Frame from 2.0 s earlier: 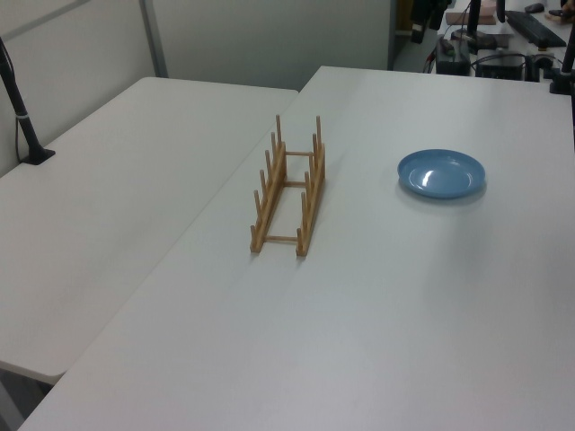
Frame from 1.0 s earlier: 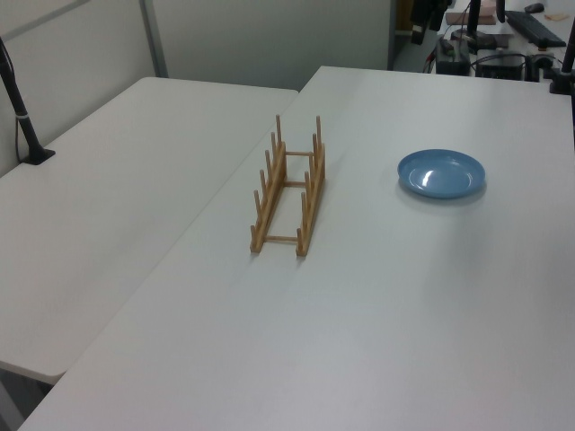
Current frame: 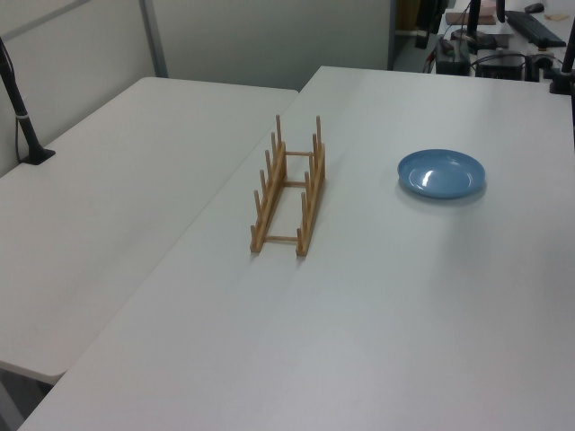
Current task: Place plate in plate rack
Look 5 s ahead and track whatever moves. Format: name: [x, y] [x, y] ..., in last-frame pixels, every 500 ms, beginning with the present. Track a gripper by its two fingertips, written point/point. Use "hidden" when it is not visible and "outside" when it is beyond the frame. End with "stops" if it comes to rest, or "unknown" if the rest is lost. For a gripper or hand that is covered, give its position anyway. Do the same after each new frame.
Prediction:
blue plate: [441, 173] [441, 173] [441, 173] [441, 173] [441, 173] [441, 173] [440, 173] [432, 170] [421, 163] [408, 122] [377, 77]
gripper: [432, 35]/[421, 49] [435, 42]/[425, 58] [440, 64]/[432, 82] [434, 92]/[425, 112] [432, 117]/[425, 139] [437, 133]/[431, 155] [438, 141]/[432, 161] [437, 150]/[435, 156] [430, 140]/[429, 142] [420, 93]/[419, 94] [401, 42]/[400, 43]

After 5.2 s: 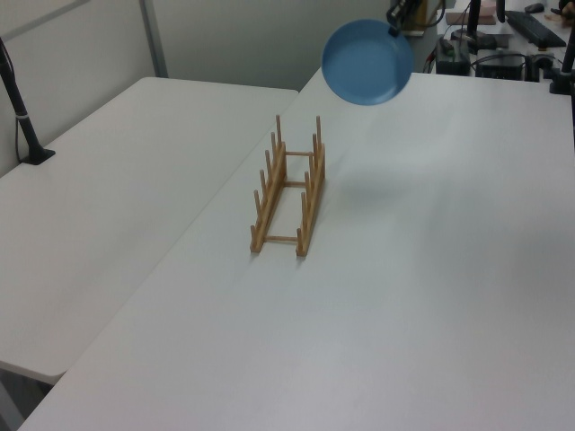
blue plate: [367, 62] [340, 45] [317, 40] [306, 63] [307, 95] [304, 101] [301, 112] [296, 120] stops
gripper: [394, 33]/[393, 34] [376, 16]/[374, 18] [356, 12]/[354, 13] [346, 45]/[344, 46] [345, 76]/[343, 77] [343, 80]/[342, 81] [339, 91]/[337, 92] [341, 93]/[325, 101] [362, 68]/[323, 79] [399, 64]/[360, 77] [422, 51]/[388, 61]

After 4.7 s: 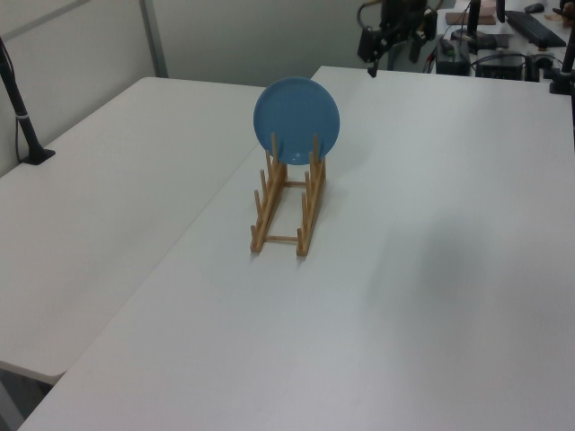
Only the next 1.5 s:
gripper: [410, 62]/[373, 75] [425, 50]/[395, 64] [424, 52]/[409, 70] [424, 57]/[410, 73]

